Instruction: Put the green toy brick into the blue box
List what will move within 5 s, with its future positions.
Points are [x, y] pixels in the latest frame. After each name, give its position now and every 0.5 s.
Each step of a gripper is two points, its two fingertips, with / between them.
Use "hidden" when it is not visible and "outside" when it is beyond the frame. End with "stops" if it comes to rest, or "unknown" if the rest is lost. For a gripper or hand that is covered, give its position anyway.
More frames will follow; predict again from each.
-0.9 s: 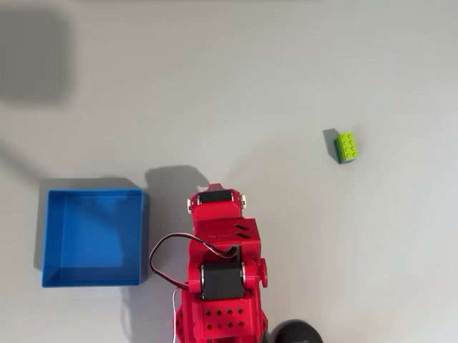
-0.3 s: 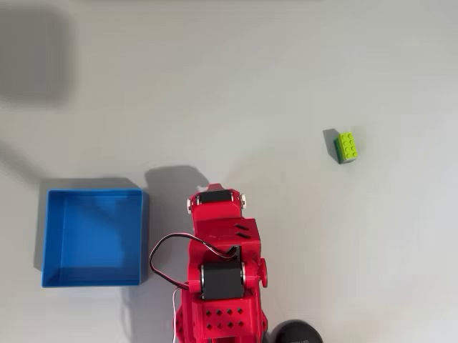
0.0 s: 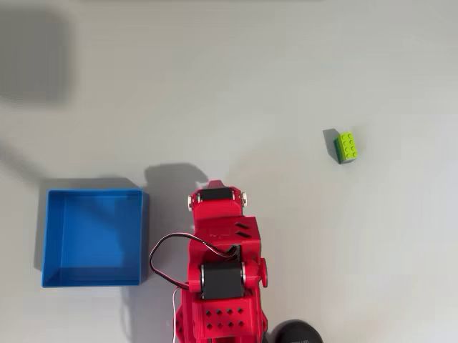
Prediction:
red robot gripper: [215, 181]/[215, 188] [230, 166]/[230, 178] [276, 156]/[269, 182] [330, 140]/[319, 166] [352, 130]/[336, 163] [352, 134]/[336, 166] [350, 138]/[338, 163] [349, 140]/[340, 159] [343, 134]/[336, 150] [317, 114]/[312, 131] [254, 91]/[252, 109]

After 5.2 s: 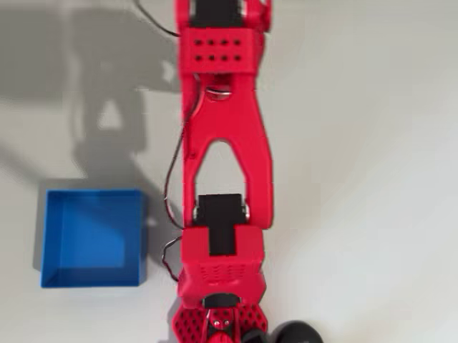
green toy brick: hidden hidden [112, 156] [99, 214] [117, 233] [123, 253] stops
red robot gripper: [221, 82]/[221, 100] [149, 100]/[155, 116] [100, 152]/[112, 165] [77, 207]/[98, 221] [77, 217]/[108, 236] [87, 200]/[114, 219] [145, 136]/[157, 159] [209, 136]/[211, 153] [224, 164]/[224, 175] [223, 178]/[223, 185] [223, 171]/[223, 179]

